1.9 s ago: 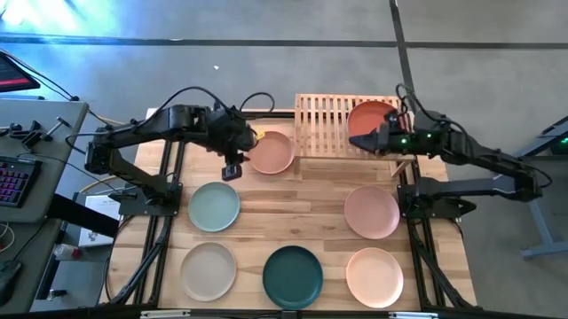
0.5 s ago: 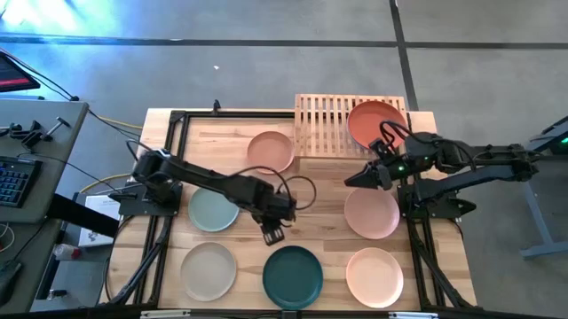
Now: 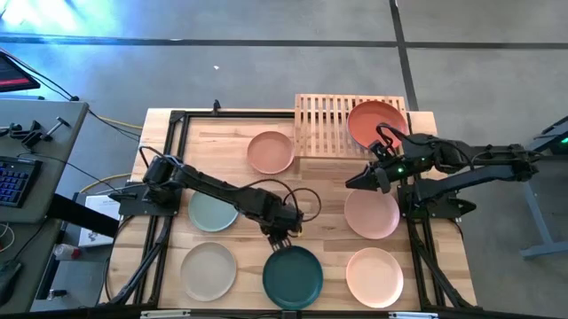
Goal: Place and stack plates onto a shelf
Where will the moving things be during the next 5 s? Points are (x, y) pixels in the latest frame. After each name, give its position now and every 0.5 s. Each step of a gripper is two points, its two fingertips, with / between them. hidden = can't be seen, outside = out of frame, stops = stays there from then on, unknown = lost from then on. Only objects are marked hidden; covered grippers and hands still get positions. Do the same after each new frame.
dark teal plate: (293, 277) (293, 277) (293, 277) (293, 278) (292, 278) (285, 264) (275, 247) (258, 219) (255, 210) (259, 205) (265, 201)
robot's left gripper: (277, 232)/(279, 238) (282, 242)/(285, 248) (282, 245)/(285, 251) (282, 246)/(285, 252) (282, 251)/(282, 251) (276, 238)/(276, 238) (265, 217)/(265, 217) (243, 189)/(243, 189) (242, 182)/(242, 182) (244, 177)/(244, 177) (256, 172)/(256, 172)
robot's right gripper: (347, 186)/(346, 185) (346, 186)/(346, 184) (347, 187)/(347, 185) (347, 187)/(347, 185) (347, 187)/(347, 185) (347, 187)/(346, 184) (348, 172)/(345, 168) (326, 164)/(325, 158) (302, 172)/(306, 167) (291, 182)/(295, 177) (293, 181)/(298, 177)

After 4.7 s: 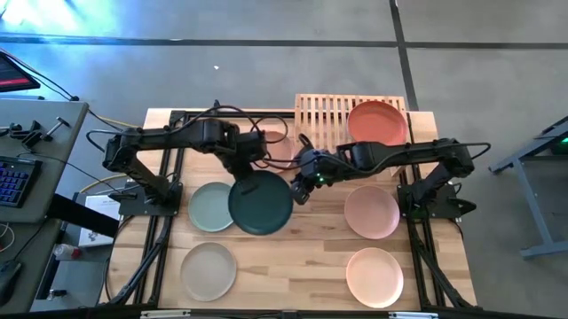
dark teal plate: (261, 203) (268, 200) (275, 197) (276, 196) (277, 196) (276, 197) (280, 200) (301, 204) (335, 166) (378, 129) (385, 121)
robot's left gripper: (248, 175)/(248, 175) (258, 171)/(258, 171) (264, 168)/(264, 168) (266, 167)/(266, 167) (266, 166)/(266, 167) (265, 165)/(266, 170) (268, 160)/(269, 166) (262, 154)/(263, 160) (260, 145)/(261, 151) (260, 133)/(261, 138) (261, 127)/(262, 133)
robot's right gripper: (291, 182)/(296, 177) (294, 182)/(299, 177) (295, 182)/(300, 178) (299, 180)/(299, 179) (299, 178)/(299, 178) (299, 179)/(299, 179) (305, 185)/(305, 185) (323, 187)/(323, 187) (361, 152)/(361, 152) (406, 131)/(406, 131) (408, 132)/(408, 132)

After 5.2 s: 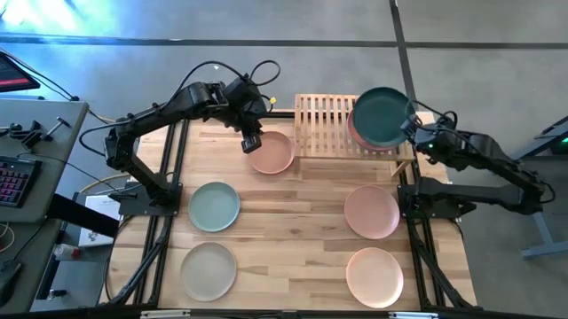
robot's left gripper: (261, 127)/(262, 133) (261, 127)/(262, 133) (261, 127)/(262, 133) (262, 127)/(263, 132) (262, 127)/(263, 132) (262, 127)/(264, 132) (262, 128)/(264, 133) (262, 142)/(264, 147) (258, 155)/(259, 161) (258, 161)/(260, 166) (260, 162)/(264, 167)
robot's right gripper: (405, 131)/(405, 131) (401, 132)/(401, 132) (401, 132)/(402, 133) (396, 133)/(401, 138) (394, 139)/(398, 143) (401, 137)/(405, 141) (388, 130)/(391, 134) (365, 132)/(367, 134) (339, 153)/(341, 154) (332, 186)/(334, 186) (332, 219)/(335, 216)

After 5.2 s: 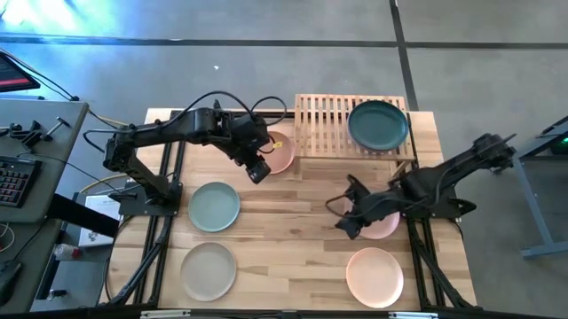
pale pink plate: (372, 212) (372, 212) (372, 212) (372, 212) (372, 212) (374, 212) (371, 213) (354, 209) (335, 199) (338, 169) (360, 118)
robot's right gripper: (336, 226)/(339, 223) (333, 234)/(338, 230) (347, 230)/(353, 226) (347, 227)/(353, 223) (349, 227)/(354, 223) (354, 229)/(354, 228) (353, 230)/(353, 230) (344, 223)/(344, 223) (341, 221)/(341, 221) (346, 195)/(346, 195) (362, 144)/(362, 144)

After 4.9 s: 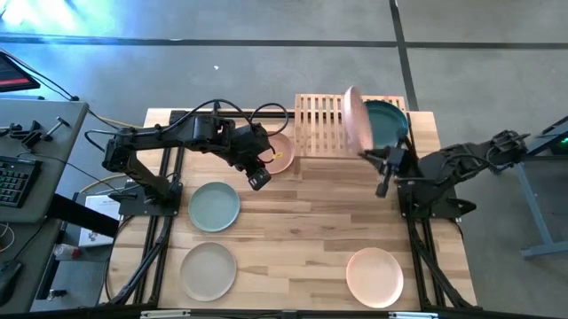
pale pink plate: (357, 121) (375, 102) (379, 108) (378, 112) (383, 109) (381, 117) (377, 120) (377, 121) stops
robot's right gripper: (359, 152)/(359, 152) (369, 133)/(369, 133) (375, 137)/(375, 137) (374, 140)/(374, 140) (378, 137)/(378, 137) (378, 144)/(378, 144) (375, 146)/(375, 145) (374, 146)/(376, 141) (379, 143)/(380, 138) (376, 148)/(377, 144) (378, 152)/(380, 148)

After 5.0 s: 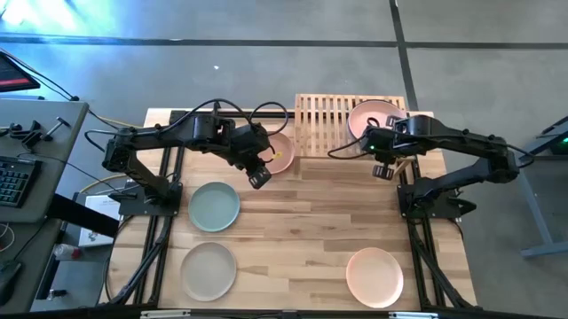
small salmon plate: (271, 152) (271, 152) (271, 152) (271, 152) (271, 152) (271, 152) (271, 152) (271, 152) (271, 151) (271, 151) (260, 144)
robot's left gripper: (261, 165)/(264, 170) (261, 165)/(264, 170) (258, 164)/(261, 169) (252, 174)/(254, 179) (256, 174)/(255, 179) (258, 166)/(257, 171) (255, 163)/(254, 169) (257, 166)/(256, 171) (260, 166)/(258, 171) (258, 167)/(257, 171) (254, 167)/(254, 168)
robot's right gripper: (378, 152)/(380, 148) (378, 153)/(380, 148) (374, 143)/(376, 138) (371, 145)/(373, 141) (371, 145)/(373, 141) (370, 143)/(373, 139) (368, 140)/(371, 136) (368, 140)/(371, 136) (369, 137)/(372, 134) stops

